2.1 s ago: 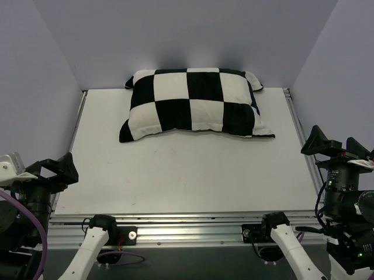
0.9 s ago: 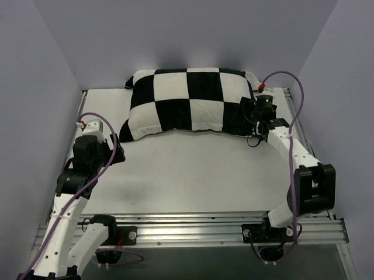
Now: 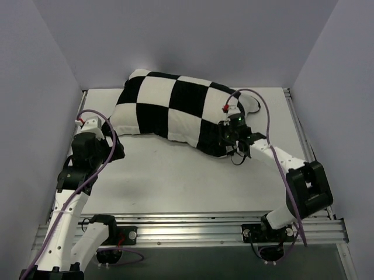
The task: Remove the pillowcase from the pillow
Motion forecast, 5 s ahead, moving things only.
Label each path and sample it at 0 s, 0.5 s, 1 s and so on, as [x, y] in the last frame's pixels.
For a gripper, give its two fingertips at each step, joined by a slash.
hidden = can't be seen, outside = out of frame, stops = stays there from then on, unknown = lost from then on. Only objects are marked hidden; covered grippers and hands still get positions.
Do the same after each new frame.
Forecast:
checkered pillowcase: [180, 112] [175, 134] [175, 141] [177, 148] [180, 159] [183, 168] [182, 167] [202, 153] [230, 135] [212, 148] [200, 162]
robot's left gripper: [103, 151]/[123, 146] [108, 153]/[127, 149] [120, 145]/[137, 138] [140, 139]/[154, 130] [135, 161]/[151, 153] [138, 149]/[155, 143] [146, 161]/[160, 154] [163, 151]/[176, 143] [184, 135]/[196, 127] [161, 156]/[174, 148] [135, 154]/[153, 147]
robot's right gripper: [217, 139]/[218, 139] [179, 190]/[193, 182] [199, 125]/[221, 121] [193, 136]/[209, 132] [193, 173]/[210, 165] [202, 128]/[220, 128] [188, 139]/[198, 139] [197, 122]/[198, 122] [192, 112]/[193, 111] [179, 153]/[181, 151] [185, 151]/[206, 142]

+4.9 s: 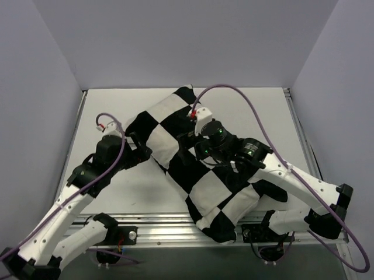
checkered pillowcase: [200, 162] [199, 161] [192, 150] [170, 132] [170, 132] [170, 130] [170, 125] stops
robot's left gripper: [134, 157]/[151, 151] [160, 137]/[177, 133] [136, 133]/[150, 123] [150, 134]/[169, 136] [175, 149]/[191, 162] [180, 141]/[197, 155] [194, 129]/[210, 142] [202, 127]/[216, 138] [202, 130]/[203, 131] [194, 130]/[194, 130] [194, 131]/[195, 132]
robot's right gripper: [179, 153]/[199, 142] [213, 164]/[235, 162] [187, 152]/[206, 148] [175, 132]/[194, 125] [211, 145]/[232, 145] [212, 154]/[229, 157] [225, 137]/[241, 143] [223, 138]/[240, 143] [224, 142]/[239, 147] [225, 139]/[242, 144] [206, 128]/[222, 131]

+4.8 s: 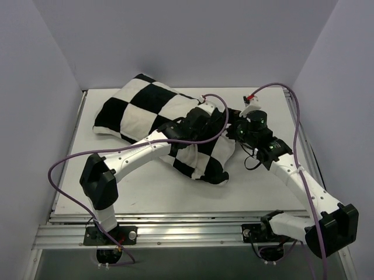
checkered pillowcase: [168, 126] [167, 126] [172, 128] [172, 129] [171, 129] [171, 129] [169, 130] [163, 131] stops
robot's left gripper: [194, 132]/[195, 132] [190, 132]/[191, 132] [179, 134]/[180, 134] [176, 136]/[176, 136] [178, 139]/[179, 139] [178, 140]/[178, 140] [177, 142]/[178, 142] [189, 130]/[203, 138] [204, 134]/[216, 143] [204, 133]/[217, 144] [206, 137]/[215, 144]
robot's right gripper: [212, 124]/[228, 127] [208, 137]/[216, 138] [235, 145]/[236, 146] [236, 160]/[241, 162] [215, 127]/[233, 130] [230, 138]/[243, 142] [229, 149]/[231, 149] [214, 145]/[214, 145] [217, 145]/[218, 145] [220, 153]/[221, 154] [220, 154]/[221, 154]

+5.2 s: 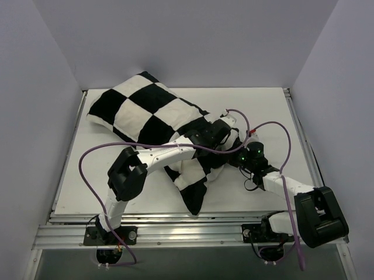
checkered pillowcase: [164, 132] [162, 134] [148, 143] [143, 149] [145, 146] [148, 141] stops
white pillow: [164, 130] [162, 132] [148, 139] [143, 145] [145, 142] [148, 138] [148, 137] [148, 138] [152, 139] stops
robot's left gripper: [209, 140]/[209, 140] [199, 143]/[199, 143] [187, 146]/[187, 146] [179, 152]/[179, 152] [194, 135]/[194, 135] [203, 126]/[203, 126] [200, 123]/[200, 123] [189, 106]/[189, 106] [203, 110]/[203, 110] [198, 117]/[211, 117] [156, 143]/[175, 141]
robot's right gripper: [220, 155]/[221, 155] [227, 141]/[228, 141] [229, 145]/[230, 146] [224, 149]/[225, 149] [221, 144]/[228, 146] [207, 146]/[220, 148] [207, 156]/[208, 156] [218, 166]/[219, 166] [212, 165]/[213, 165] [212, 166]/[228, 167] [210, 162]/[227, 162]

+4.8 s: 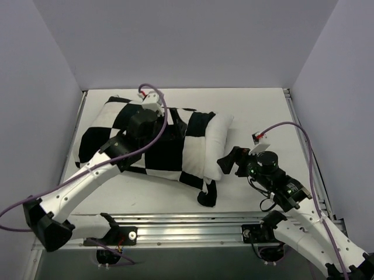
checkered pillowcase: [148, 141] [148, 140] [152, 127] [151, 125] [150, 124] [150, 121] [162, 120] [166, 119] [166, 119] [165, 116] [165, 114]
white pillow: [154, 141] [154, 140] [159, 128] [158, 127] [158, 127] [162, 128] [178, 132] [182, 133] [183, 134] [180, 136] [178, 137]
robot's left gripper: [168, 125]/[187, 125] [144, 157]/[161, 153] [153, 138]/[171, 137] [168, 162]/[184, 168] [171, 170]/[183, 175] [163, 160]/[163, 160] [156, 151]/[156, 151] [142, 148]/[158, 143] [149, 147]/[167, 144] [149, 146]/[166, 143] [170, 134]/[188, 144]
robot's right gripper: [217, 161]/[235, 161] [198, 165]/[212, 164] [191, 159]/[192, 159] [187, 158]/[189, 157] [187, 159]/[189, 158] [192, 160]/[194, 160] [203, 162]/[205, 161] [194, 180]/[206, 175] [208, 145]/[228, 142] [193, 158]/[209, 154] [212, 136]/[229, 137]

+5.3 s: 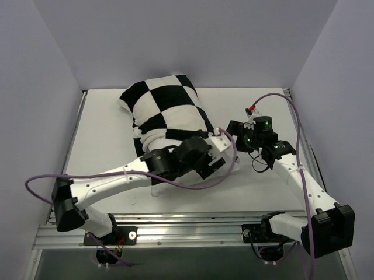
checkered pillowcase: [166, 114] [167, 114] [166, 115] [164, 116] [162, 115] [161, 115] [161, 117] [160, 119] stops
white pillow: [178, 137] [178, 138] [173, 137] [168, 139] [167, 144] [173, 147] [177, 149] [180, 146] [186, 140] [189, 138] [189, 138]
robot's left gripper: [200, 146]/[213, 164] [206, 157]/[211, 168] [198, 161]/[198, 161] [189, 164]/[189, 164] [181, 172]/[181, 172] [202, 170]/[208, 176] [185, 129]/[203, 134] [124, 148]/[140, 140] [128, 155]/[142, 148] [131, 160]/[145, 152] [134, 160]/[147, 152]
robot's right gripper: [218, 142]/[233, 145] [214, 146]/[228, 149] [207, 151]/[213, 152] [202, 137]/[203, 138] [198, 116]/[199, 116] [198, 104]/[206, 106] [220, 105]/[239, 108] [164, 161]/[183, 149] [195, 155]/[215, 149] [180, 161]/[201, 148] [182, 173]/[199, 158]

